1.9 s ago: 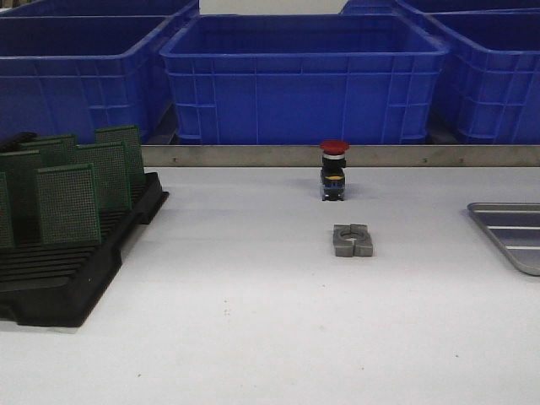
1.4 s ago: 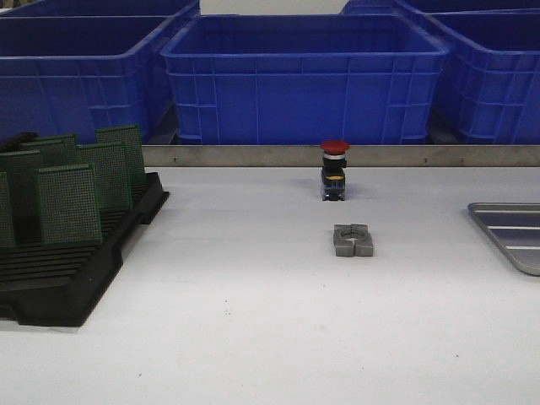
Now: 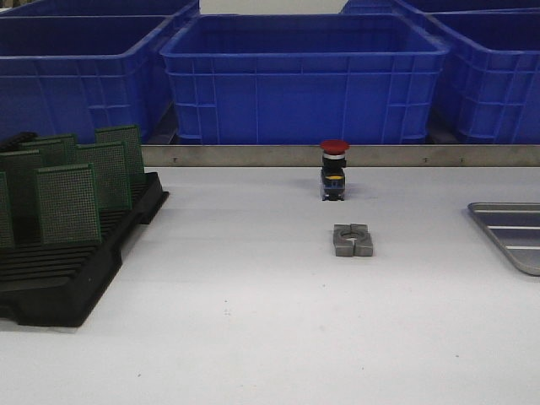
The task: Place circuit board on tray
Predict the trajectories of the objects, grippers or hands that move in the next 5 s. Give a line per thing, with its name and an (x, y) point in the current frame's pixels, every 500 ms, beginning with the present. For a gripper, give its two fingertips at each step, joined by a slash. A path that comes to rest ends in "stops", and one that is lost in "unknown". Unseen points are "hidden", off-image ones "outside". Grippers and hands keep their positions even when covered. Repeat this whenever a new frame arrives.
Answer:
green perforated circuit board: (68, 205) (68, 205) (68, 205) (68, 205) (68, 205) (69, 205) (72, 192) (127, 127) (265, 48) (319, 49) (319, 49)
robot's left gripper: outside outside outside (49, 146)/(28, 182) (79, 180)/(60, 215) (79, 214)/(60, 247) (63, 235)/(62, 236) (118, 150)/(118, 151) (286, 93)/(286, 94) (339, 100)/(340, 100) (339, 100)/(340, 100)

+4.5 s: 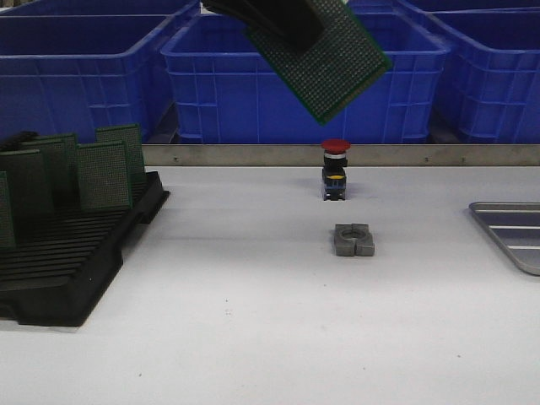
green perforated circuit board: (319, 49) (319, 49) (319, 49) (319, 49) (319, 49) (319, 49) (318, 49) (320, 50) (335, 55) (395, 98) (467, 151)
robot's left gripper: (339, 100)/(340, 100) (339, 100)/(340, 100) (339, 100)/(340, 100) (339, 100)/(340, 100) (339, 100)/(340, 100) (339, 100)/(340, 100) (339, 100)/(340, 100) (339, 101)/(339, 101) (332, 96)/(349, 103) stops
robot's right gripper: outside outside outside outside (479, 22)/(483, 36) (361, 62)/(365, 66) (328, 89)/(333, 91) (327, 88)/(327, 88) (331, 90)/(331, 90) (448, 54)/(448, 54) outside

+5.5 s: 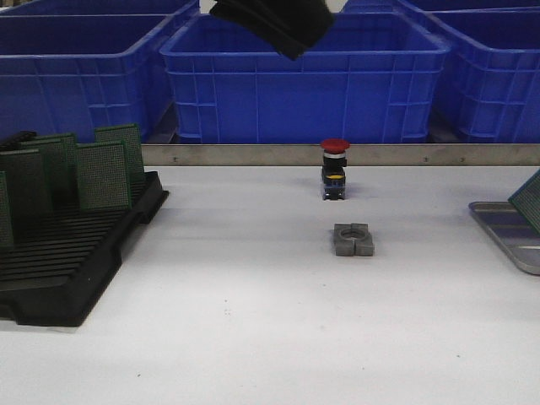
green perforated circuit board: (538, 203) (536, 222) (533, 240) stops
green perforated circuit board: (104, 176) (104, 176) (104, 176) (104, 176) (104, 176) (104, 176) (104, 176) (103, 176) (100, 170) (160, 112) (287, 87)
robot's left gripper: (332, 96)/(350, 103) (332, 96)/(350, 103) (332, 96)/(350, 103) (322, 91)/(338, 100) (130, 77)/(125, 104) (95, 129)/(86, 160) (105, 155)/(97, 187) (103, 176)/(94, 205) (91, 193)/(91, 195) (152, 133)/(152, 133) (299, 120)/(299, 120)
robot's right gripper: outside (533, 241)/(538, 245) (519, 227)/outside (523, 222)/outside stops

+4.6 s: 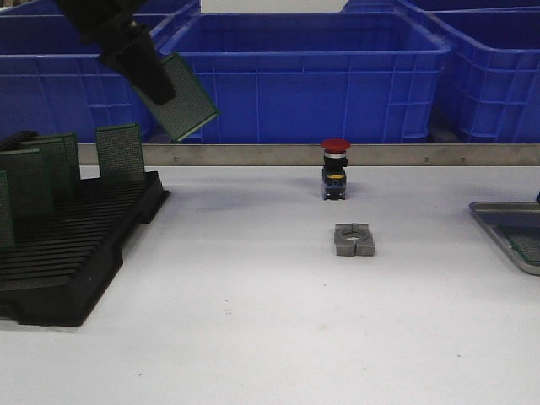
green perforated circuit board: (175, 98) (316, 84) (326, 85) (325, 85) (325, 85) (325, 85) (324, 86) (324, 86) (353, 71) (450, 80) (517, 145)
robot's left gripper: (178, 124)/(178, 124) (321, 124)/(322, 124) (334, 126)/(334, 127) (334, 126)/(334, 127) (334, 126)/(334, 127) (334, 126)/(334, 127) (334, 125)/(334, 125) (331, 123)/(337, 127) (323, 118)/(351, 132) stops
robot's right gripper: (522, 221)/outside (522, 221)/outside (462, 115)/(479, 139) (372, 78)/(373, 81) (340, 84)/(338, 81) (327, 105)/(326, 102) (322, 114)/(322, 113) (322, 115)/(322, 115) (330, 107)/(330, 106) (451, 97)/(452, 97) (517, 164)/(517, 165)

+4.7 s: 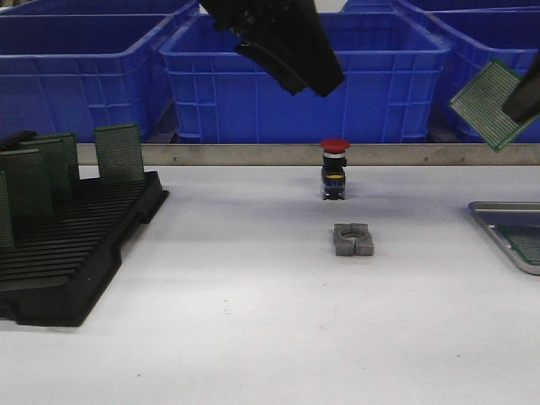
green perforated circuit board: (495, 105) (528, 166) (538, 200) (535, 221) (531, 236) (528, 243) stops
robot's left gripper: (324, 118)/(352, 132) (324, 118)/(352, 132) (324, 118)/(352, 132) (324, 118)/(352, 132) (324, 118)/(352, 132) (324, 118)/(352, 132) (302, 71)/(336, 78) outside outside outside outside
robot's right gripper: (487, 127)/(488, 127) (522, 184)/(523, 185) (527, 223)/(527, 224) (526, 224)/(533, 230) (516, 216)/outside (516, 216)/outside (493, 164)/(518, 186) (489, 9)/(518, 22) outside outside outside

